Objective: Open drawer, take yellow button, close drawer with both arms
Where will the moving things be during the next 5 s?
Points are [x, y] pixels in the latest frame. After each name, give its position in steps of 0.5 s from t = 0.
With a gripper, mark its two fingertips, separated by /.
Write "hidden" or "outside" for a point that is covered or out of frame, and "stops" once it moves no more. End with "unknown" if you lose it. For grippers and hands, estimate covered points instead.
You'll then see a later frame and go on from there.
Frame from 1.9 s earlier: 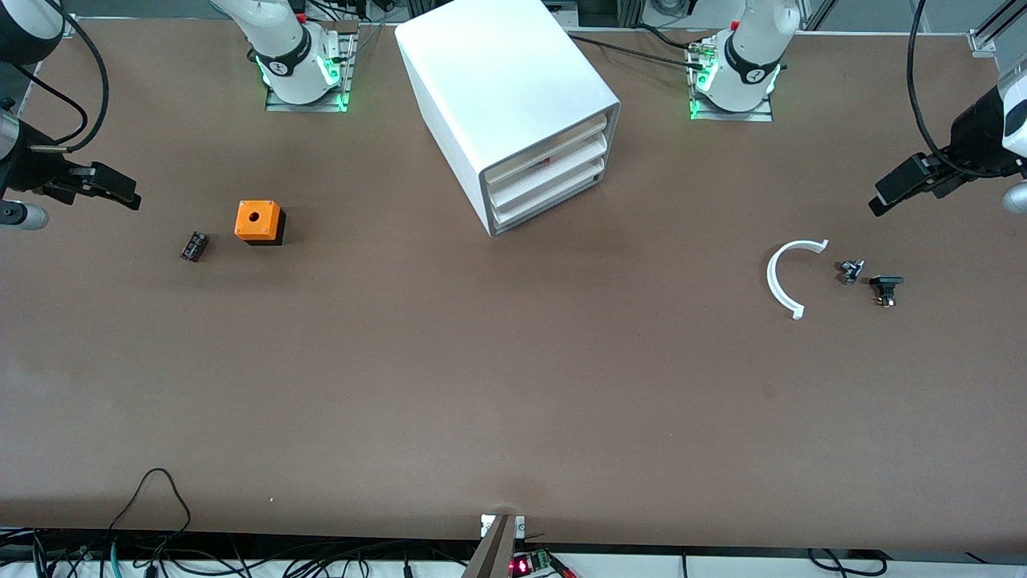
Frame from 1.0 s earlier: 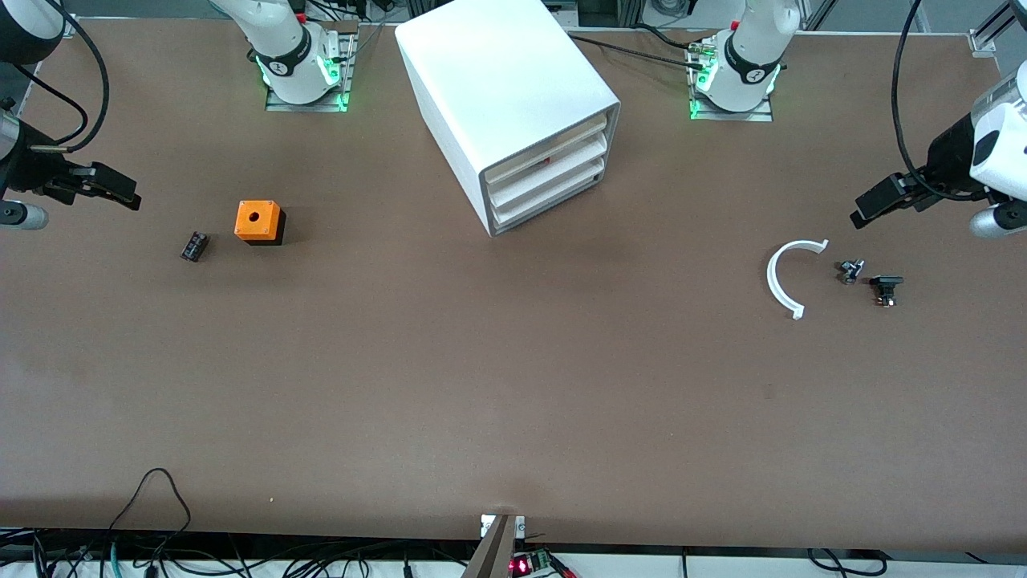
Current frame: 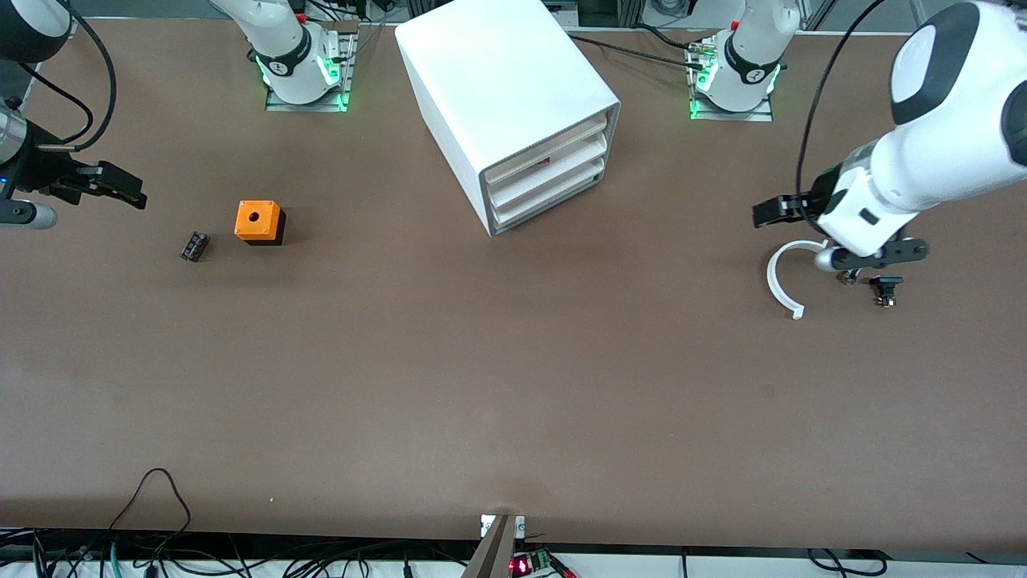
white cabinet drawer: [522, 104] [522, 104] [522, 104] [522, 104] [530, 117] [555, 154] [571, 183] stops
yellow button with black body: hidden hidden hidden hidden hidden [581, 185] [591, 204] [594, 213] stops
robot's left gripper: [752, 219]/[805, 213] [671, 174]/[704, 187] [593, 152]/[618, 165] [572, 131]/[596, 144] [563, 130]/[584, 140] [590, 167]/[599, 171] [617, 209]/[629, 214] [677, 254]/[701, 262] [767, 243]/[807, 259] [838, 209]/[898, 218] [830, 209]/[891, 212]
robot's right gripper: [82, 199]/[142, 204] [103, 202]/[164, 203] [145, 197]/[206, 192] [196, 212]/[255, 201] [263, 233]/[319, 214] [293, 243]/[347, 221] [406, 240]/[454, 205] [512, 247]/[542, 200] [552, 240]/[558, 192] [571, 245]/[571, 198] [581, 241]/[579, 197]

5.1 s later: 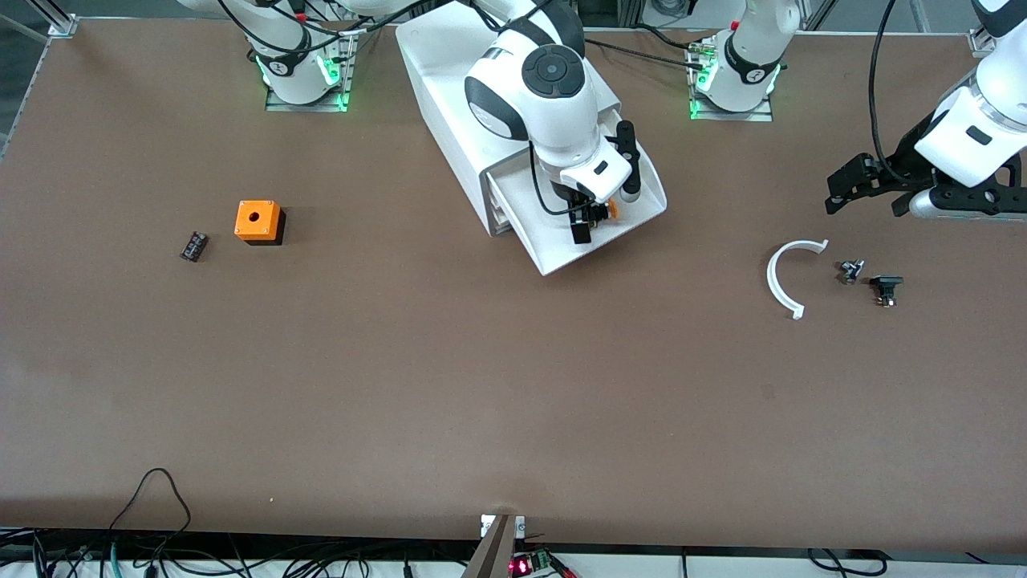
white cabinet drawer: [575, 189] [575, 189] [575, 189] [575, 189] [575, 189] [575, 189] [572, 185] [560, 166] [530, 119] [524, 108] [522, 104]
yellow button with black body: [594, 214] [594, 214] [596, 211] [589, 215] [502, 261] [373, 308] [285, 317] [252, 315] [253, 304] [258, 299] [260, 297]
robot's left gripper: [829, 209]/[890, 212] [829, 209]/[890, 212] [829, 209]/[890, 212] [828, 212]/[888, 214] [751, 250]/[802, 242] [663, 271]/[703, 257] [621, 265]/[656, 246] [585, 238]/[622, 222] [549, 190]/[590, 182] [550, 183]/[591, 175] [600, 236]/[640, 221]
robot's right gripper: [584, 238]/[581, 194] [586, 231]/[583, 202] [586, 227]/[584, 208] [593, 216]/[598, 196] [478, 277]/[498, 261] [348, 300]/[371, 294] [268, 308]/[289, 304] [240, 312]/[260, 304] [233, 303]/[251, 294] [227, 301]/[259, 287] [205, 299]/[252, 282]

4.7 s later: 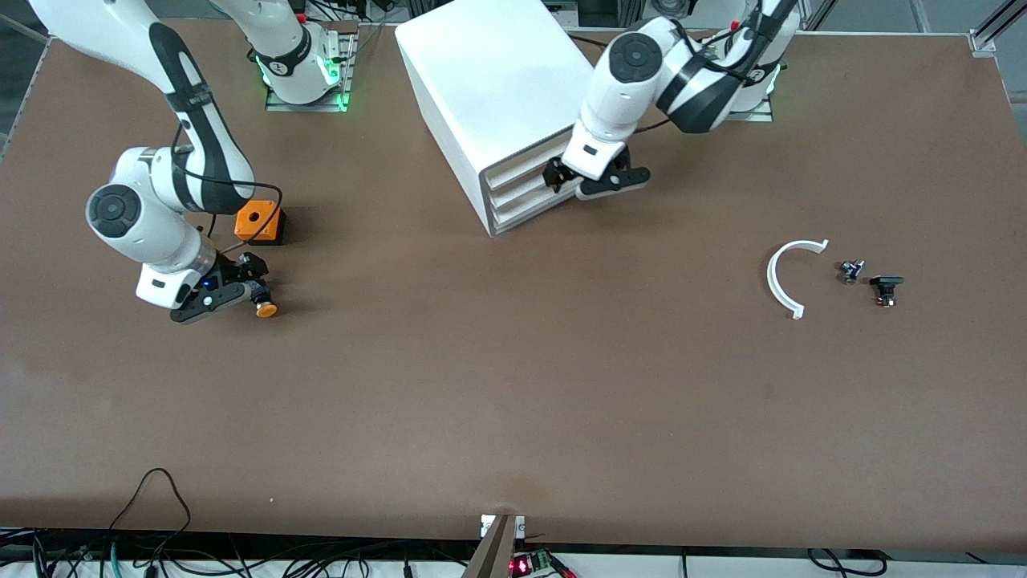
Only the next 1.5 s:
robot's left gripper: [556, 189]/[597, 180] [631, 255]/[672, 240] [759, 238]/[811, 225] [871, 205]/[933, 202]
robot's right gripper: [217, 301]/[258, 283] [209, 296]/[260, 283] [202, 262]/[261, 264] [80, 236]/[142, 246]

